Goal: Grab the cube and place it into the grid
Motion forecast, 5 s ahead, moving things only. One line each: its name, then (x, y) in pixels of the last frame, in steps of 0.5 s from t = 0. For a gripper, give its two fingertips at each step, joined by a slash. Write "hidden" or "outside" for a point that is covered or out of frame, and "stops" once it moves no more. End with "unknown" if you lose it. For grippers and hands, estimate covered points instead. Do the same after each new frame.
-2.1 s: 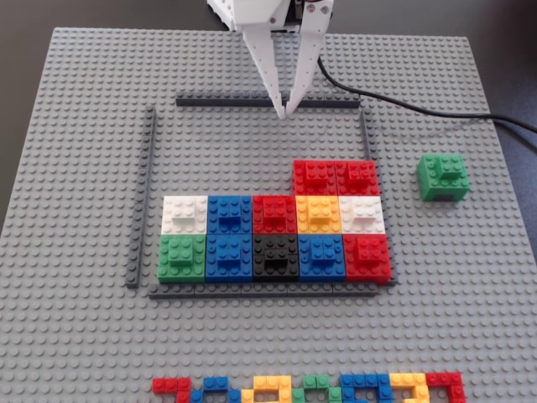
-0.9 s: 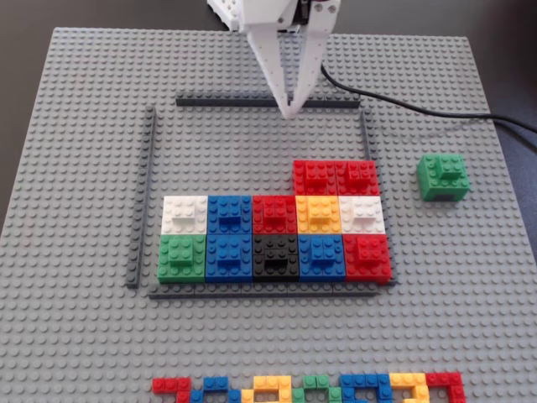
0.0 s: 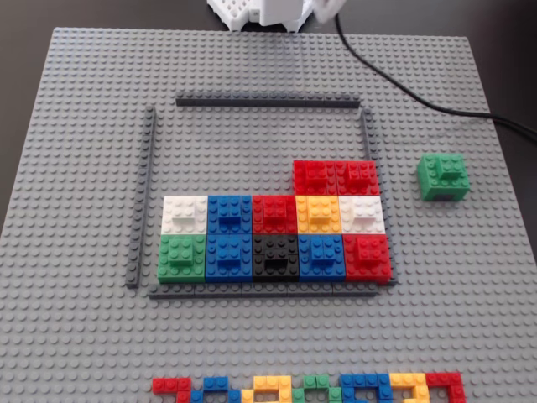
green lego cube: (443, 177) (443, 177) (443, 177) (443, 177) (443, 177) (443, 177) (443, 177) (443, 177) (443, 177) (444, 176) (437, 168)
white gripper: (320, 21)/(326, 18) (439, 18)/(446, 14) (454, 67)/(463, 64) (455, 117)/(484, 116) (440, 146)/(500, 148) (430, 167)/(509, 171) (435, 171)/(514, 175) (437, 170)/(509, 174) (435, 171)/(483, 173) (439, 169)/(468, 168) (431, 160)/(458, 158)

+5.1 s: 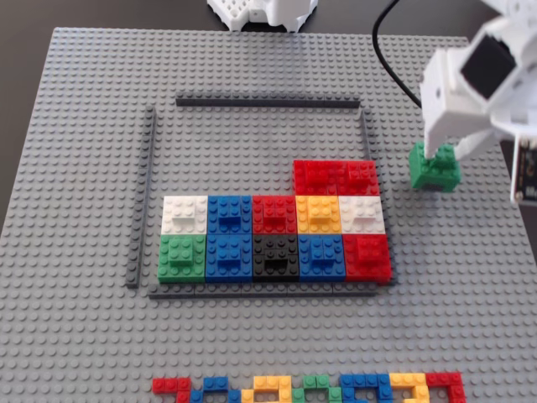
green lego cube: (435, 166) (409, 98) (309, 58) (262, 99) (268, 127) (273, 156) (274, 169) (273, 173) stops
white gripper: (429, 158)/(456, 156) (398, 84)/(431, 79) (292, 40)/(330, 38) (247, 84)/(278, 84) (254, 115)/(282, 113) (260, 145)/(287, 143) (261, 161)/(288, 158) (258, 167)/(286, 165) (256, 173)/(284, 171) (256, 137)/(287, 134) (256, 89)/(292, 87)

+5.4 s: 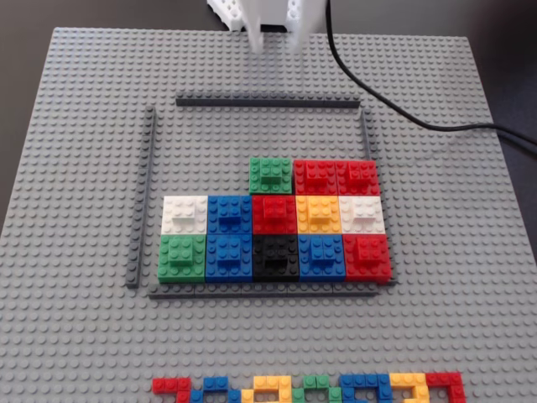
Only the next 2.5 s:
white gripper: (257, 51)/(295, 50) outside outside (267, 96)/(274, 94) (266, 110)/(273, 107) (269, 114)/(276, 110)

